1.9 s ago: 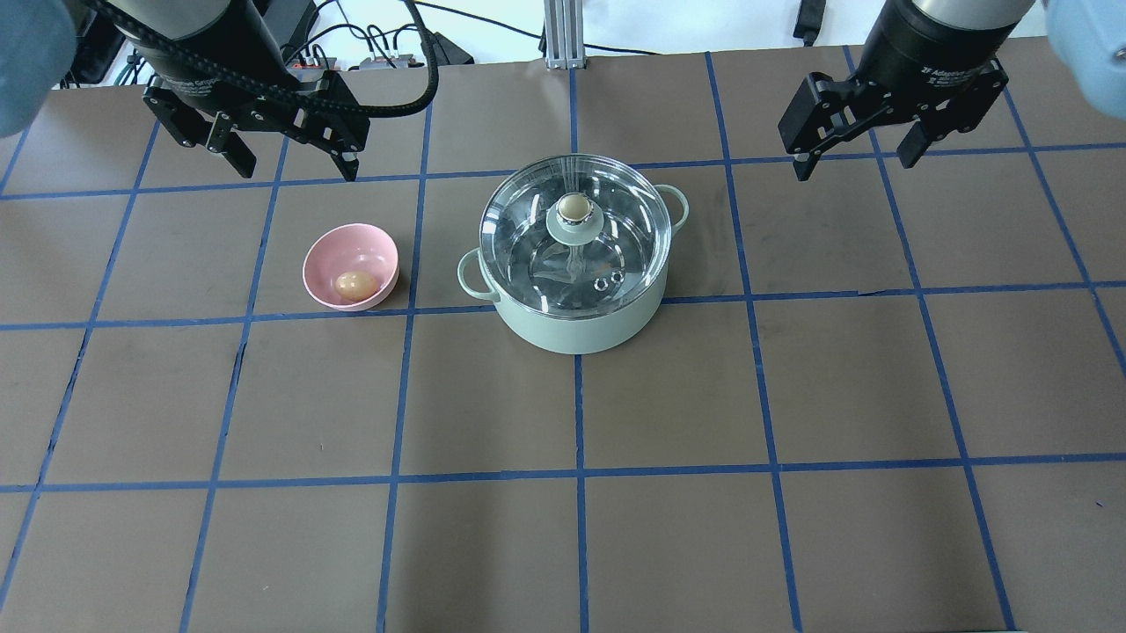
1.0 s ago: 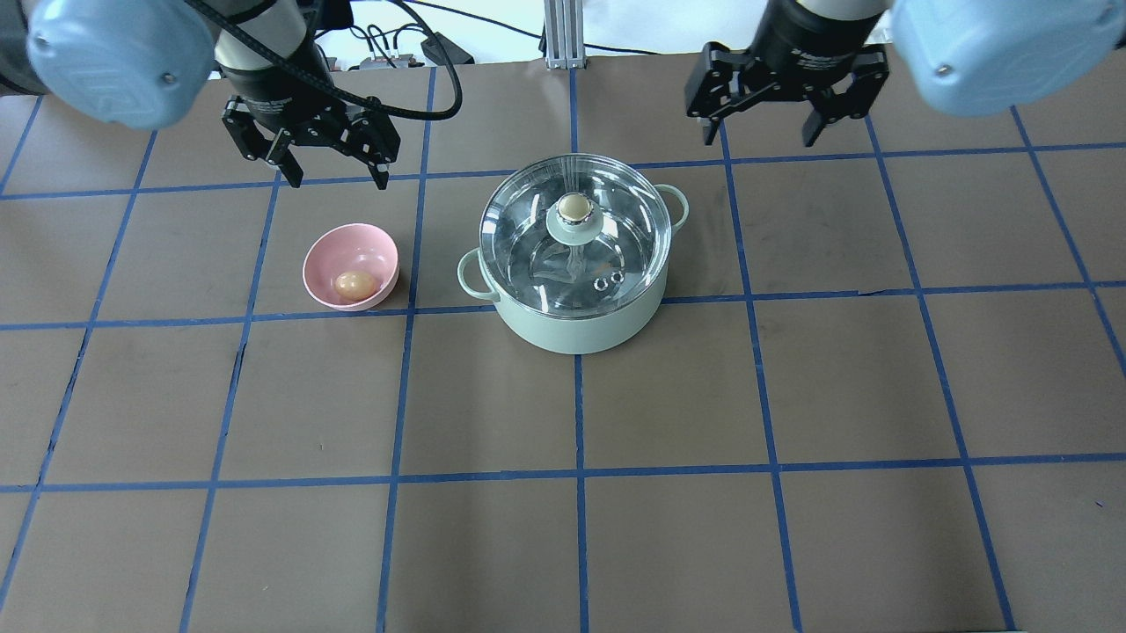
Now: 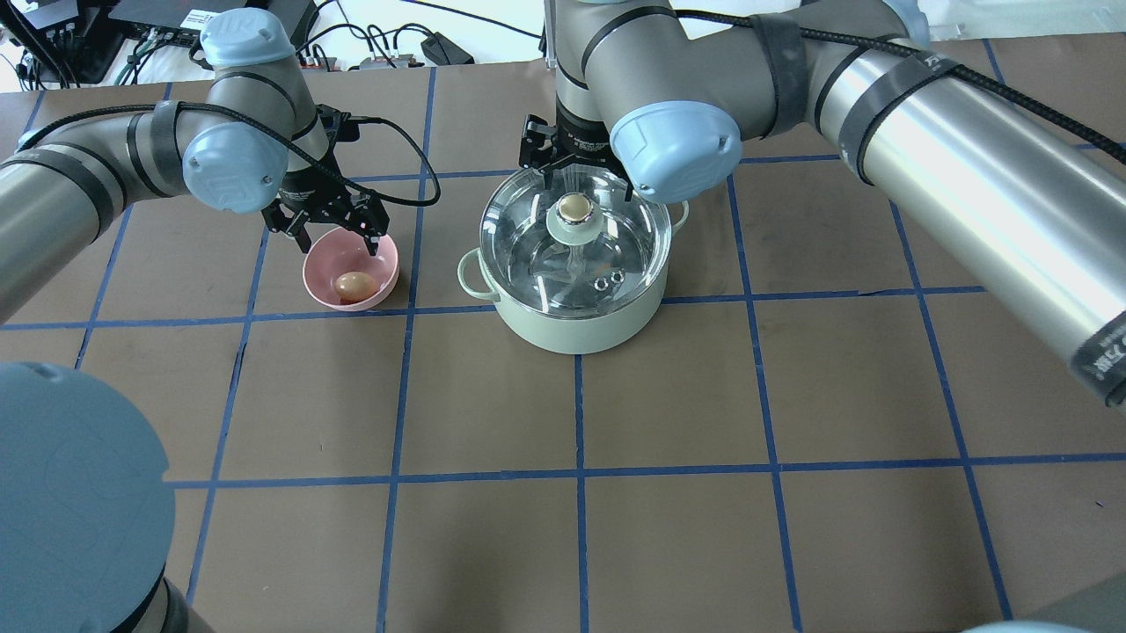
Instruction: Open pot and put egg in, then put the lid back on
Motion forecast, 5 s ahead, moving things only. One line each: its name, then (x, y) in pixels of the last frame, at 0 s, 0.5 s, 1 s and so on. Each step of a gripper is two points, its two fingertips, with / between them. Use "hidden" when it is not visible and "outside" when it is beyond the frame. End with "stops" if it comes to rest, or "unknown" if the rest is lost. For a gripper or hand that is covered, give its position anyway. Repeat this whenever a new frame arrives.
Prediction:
glass pot lid: (575, 236) (575, 236) (575, 236) (577, 234) (572, 231) (661, 217) (788, 198) (915, 179) (932, 180) (941, 183) (942, 183)
brown egg: (355, 285) (355, 285) (355, 285) (355, 285) (355, 285) (352, 279) (348, 271) (343, 262) (432, 242) (516, 228) (555, 242)
robot's left gripper: (310, 248)/(372, 250) (321, 262)/(380, 264) (325, 269)/(384, 271) (329, 275)/(385, 276) (333, 278)/(382, 280) (337, 281)/(383, 282) (342, 283)/(381, 283) (326, 259)/(368, 258) (372, 229)/(419, 224) (507, 227)/(554, 220) (558, 239)/(601, 234)
robot's right gripper: (561, 181)/(634, 192) (560, 210)/(630, 220) (559, 211)/(624, 220) (568, 213)/(608, 219) (563, 212)/(601, 218) (595, 184)/(635, 190) (786, 143)/(832, 142) (912, 140)/(961, 135) (932, 144)/(983, 137) stops

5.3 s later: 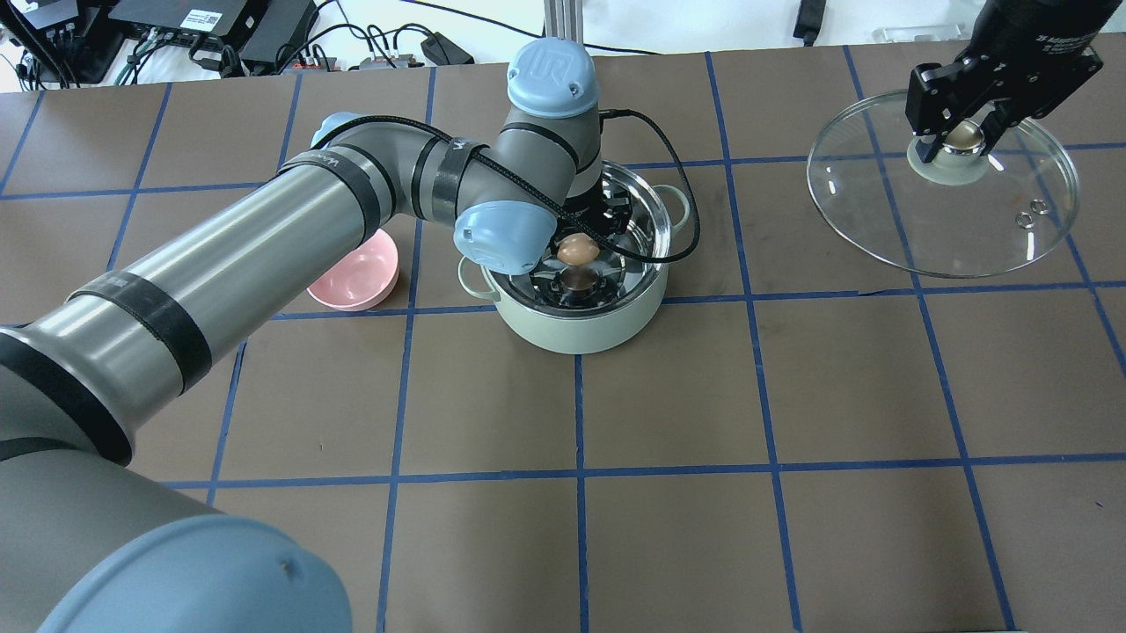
glass pot lid: (943, 183) (937, 183) (901, 182) (777, 185) (674, 202) (580, 223) (565, 233) stops
robot's left gripper: (557, 247)/(599, 242) (547, 247)/(607, 241) (529, 230)/(602, 222) (420, 228)/(509, 217) (300, 213)/(387, 196) (272, 205)/(364, 200) stops
robot's right gripper: (936, 148)/(987, 140) (932, 147)/(983, 140) (914, 146)/(966, 142) (788, 149)/(837, 149) (638, 166)/(681, 168) (570, 189)/(609, 196) (550, 209)/(588, 216) (553, 212)/(591, 217) stops

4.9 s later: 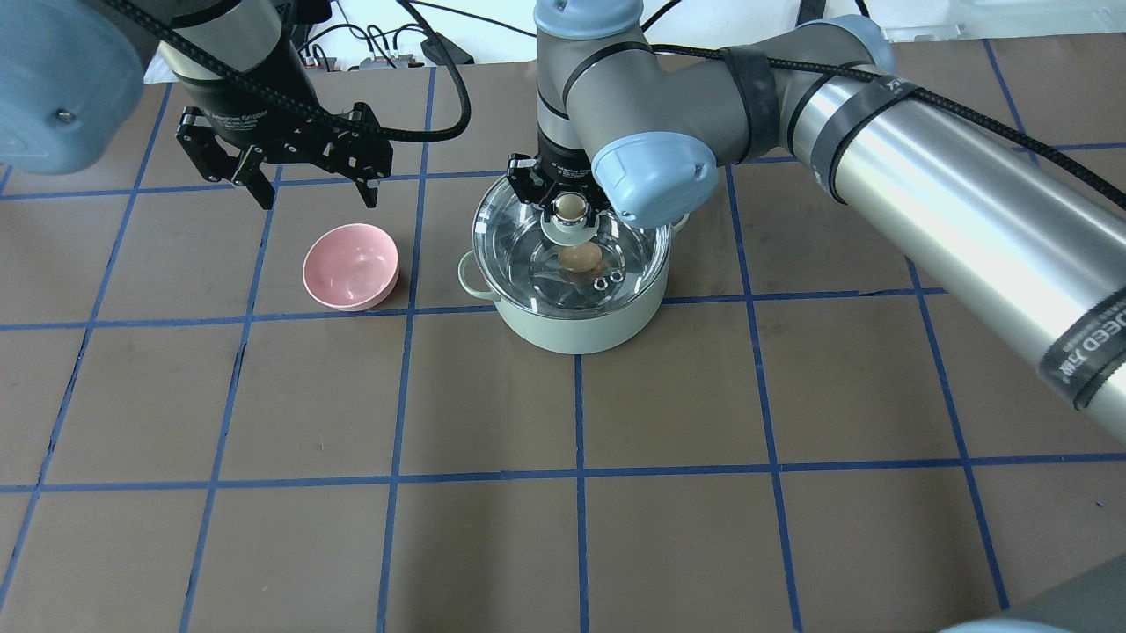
robot's right gripper: (558, 216)/(596, 219) (561, 221)/(599, 223) (563, 222)/(601, 224) (567, 214)/(605, 216) (565, 209)/(604, 211) (566, 205)/(604, 207) (565, 206)/(603, 209) (566, 206)/(605, 209) (563, 199)/(616, 203) (668, 146)/(746, 144) (805, 121)/(898, 115)

